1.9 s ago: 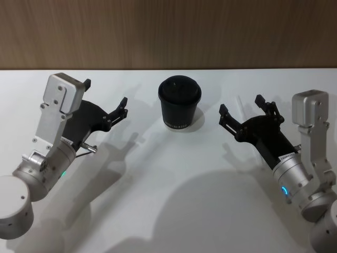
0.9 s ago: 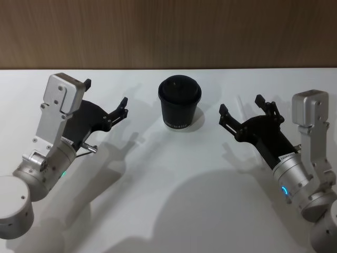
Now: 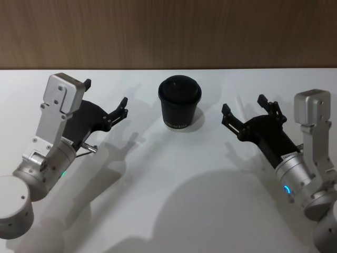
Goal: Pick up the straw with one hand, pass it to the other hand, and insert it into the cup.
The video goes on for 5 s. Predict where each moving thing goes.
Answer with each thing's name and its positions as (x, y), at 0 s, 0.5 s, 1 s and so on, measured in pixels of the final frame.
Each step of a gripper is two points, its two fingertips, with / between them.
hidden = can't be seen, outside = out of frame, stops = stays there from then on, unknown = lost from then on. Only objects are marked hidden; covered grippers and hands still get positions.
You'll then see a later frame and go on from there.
robot's right gripper: (225, 106)/(260, 97) (243, 112)/(277, 102) (250, 119)/(284, 108) (247, 122)/(279, 113) (244, 129)/(275, 121) (240, 132)/(272, 122) (237, 133)/(269, 124) (234, 136)/(265, 127) (233, 137)/(263, 128) (238, 135)/(256, 130) (246, 135)/(250, 133)

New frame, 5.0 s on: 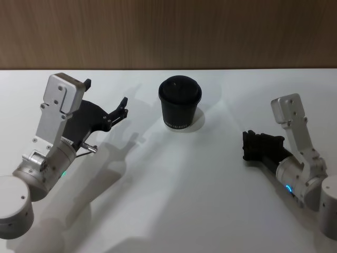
white plastic straw: (247, 130) (245, 129) (248, 112) (246, 88) (232, 67) (212, 55) (201, 50) (198, 49) stops
robot's left gripper: (89, 81)/(124, 99) (89, 81)/(124, 99) (89, 81)/(124, 99) (89, 81)/(124, 99) (89, 81)/(124, 99) (91, 80)/(126, 98) (99, 66)/(135, 85) (106, 53)/(140, 69) (119, 41)/(147, 51) (147, 31)/(169, 33) (167, 28)/(190, 24)
robot's right gripper: (246, 135)/(250, 133) (248, 134)/(249, 134) (252, 120)/(253, 119) (252, 98)/(254, 97) (241, 78)/(243, 77) (222, 65)/(223, 64) (213, 62)/(215, 61) (211, 62)/(212, 60) stops

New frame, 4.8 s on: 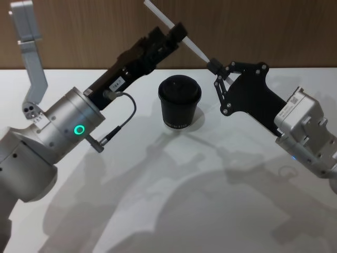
white plastic straw: (196, 49) (196, 49) (197, 49) (197, 49) (197, 49) (197, 49) (194, 48) (182, 35) (174, 28) (169, 27) (168, 30)
robot's left gripper: (161, 30)/(183, 27) (175, 25)/(197, 20) (185, 21)/(199, 17) (189, 20)/(193, 19) (190, 21)/(191, 21) (190, 21)/(191, 21) (189, 19)/(190, 19) (182, 7)/(183, 8) outside (175, 4)/(177, 5) (175, 11)/(177, 12)
robot's right gripper: (210, 62)/(211, 60) (210, 62)/(211, 60) (210, 62)/(211, 60) (210, 62)/(211, 60) (210, 62)/(211, 60) (203, 66)/(214, 52) (194, 75)/(222, 42) (192, 79)/(226, 39) stops

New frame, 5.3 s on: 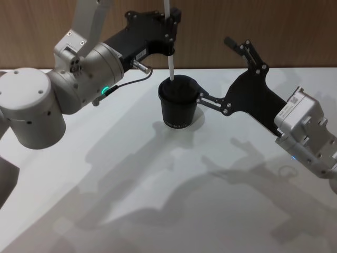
white plastic straw: (168, 31) (168, 31) (167, 32) (166, 35) (168, 38) (168, 65) (168, 78) stops
robot's left gripper: (176, 12)/(177, 13) (176, 13)/(177, 14) (174, 15)/(176, 16) (173, 19)/(175, 20) (175, 22)/(177, 23) (177, 24)/(181, 26) (173, 19)/(192, 30) (164, 19)/(197, 40) (149, 27)/(184, 48) (142, 22)/(178, 42) (148, 25)/(181, 46)
robot's right gripper: (192, 79)/(226, 39) (192, 79)/(226, 39) (192, 79)/(226, 39) (192, 79)/(226, 39) (192, 79)/(226, 39) (192, 79)/(226, 39) (192, 79)/(226, 39) (194, 72)/(230, 33) (205, 52)/(245, 19) (218, 37)/(257, 16) (229, 29)/(263, 23)

